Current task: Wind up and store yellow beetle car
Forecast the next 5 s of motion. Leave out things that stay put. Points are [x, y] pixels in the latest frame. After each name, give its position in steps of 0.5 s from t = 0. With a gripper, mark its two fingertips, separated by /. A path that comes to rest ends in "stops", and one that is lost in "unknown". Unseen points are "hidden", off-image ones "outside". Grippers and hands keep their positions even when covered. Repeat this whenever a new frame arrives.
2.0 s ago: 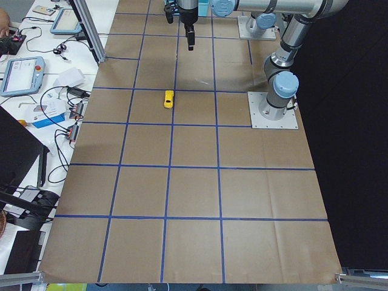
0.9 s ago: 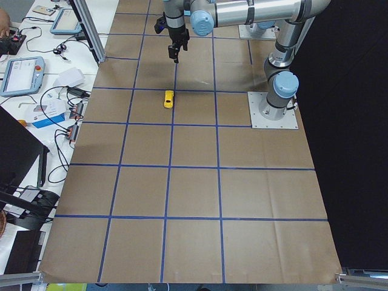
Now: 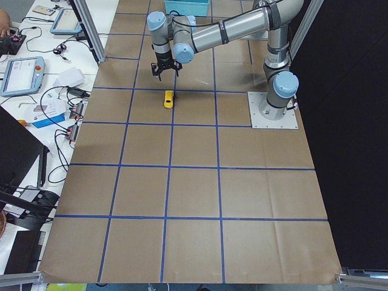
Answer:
yellow toy beetle car: [169, 99] [169, 99] [169, 99] [169, 99] [168, 98] [167, 97] [167, 95] [169, 87] [171, 86] [170, 88] [170, 90]
robot's left gripper: [162, 81]/[177, 77] [163, 87]/[178, 86] [162, 91]/[176, 92] [162, 93]/[176, 93] [163, 94]/[177, 94] [165, 96]/[175, 95] [164, 92]/[172, 92] [167, 81]/[175, 81] [169, 84]/[176, 84] stops

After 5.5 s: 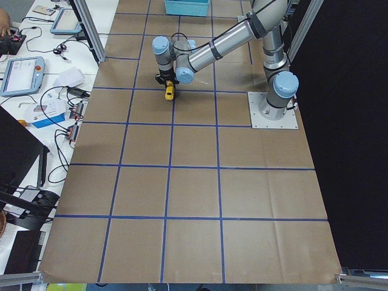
yellow toy beetle car: [170, 91] [169, 95] [169, 99] [168, 102] [168, 104] [168, 106] [168, 110] [168, 114] [167, 116] [168, 113] [170, 108]
robot's left gripper: [168, 87]/[175, 87] [167, 91]/[175, 91] [166, 96]/[174, 95] [166, 98]/[173, 98] [166, 101]/[173, 100] [166, 102]/[173, 102] [166, 107]/[173, 107] [166, 110]/[173, 109] [165, 111]/[173, 111] [166, 114]/[173, 114] [166, 115]/[174, 115]

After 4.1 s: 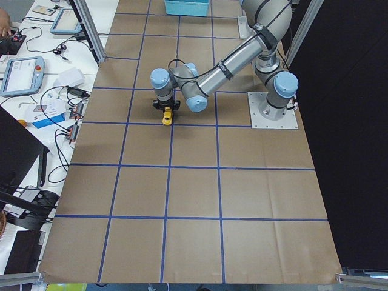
yellow toy beetle car: [167, 116] [169, 112] [170, 107] [171, 102] [175, 75] hidden hidden hidden hidden [182, 20] [182, 20]
robot's left gripper: [165, 111]/[173, 111] [166, 114]/[174, 114] [165, 116]/[174, 115] [159, 112]/[175, 112] [158, 87]/[175, 83] [167, 56]/[182, 49] [179, 48]/[186, 37] [182, 49]/[184, 37] [183, 50]/[185, 37] [188, 49]/[189, 37] [190, 48]/[190, 36]
robot's right gripper: outside outside outside outside outside outside outside outside outside [191, 1]/outside [191, 6]/[180, 4]

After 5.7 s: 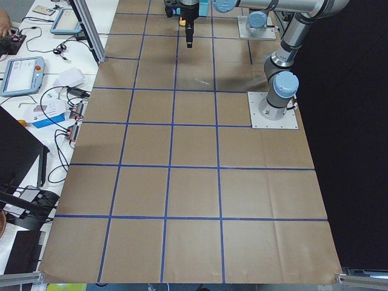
robot's right gripper: [189, 16]/[177, 15] [189, 19]/[178, 18] [189, 21]/[181, 20] [183, 19]/[177, 18] [175, 5]/[169, 2] outside outside outside [190, 3]/[191, 0] [188, 1]/outside outside

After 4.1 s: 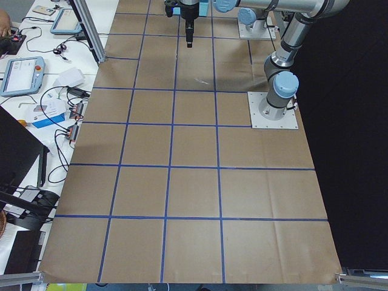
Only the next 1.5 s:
robot's right gripper: [190, 4]/[190, 1] outside outside outside

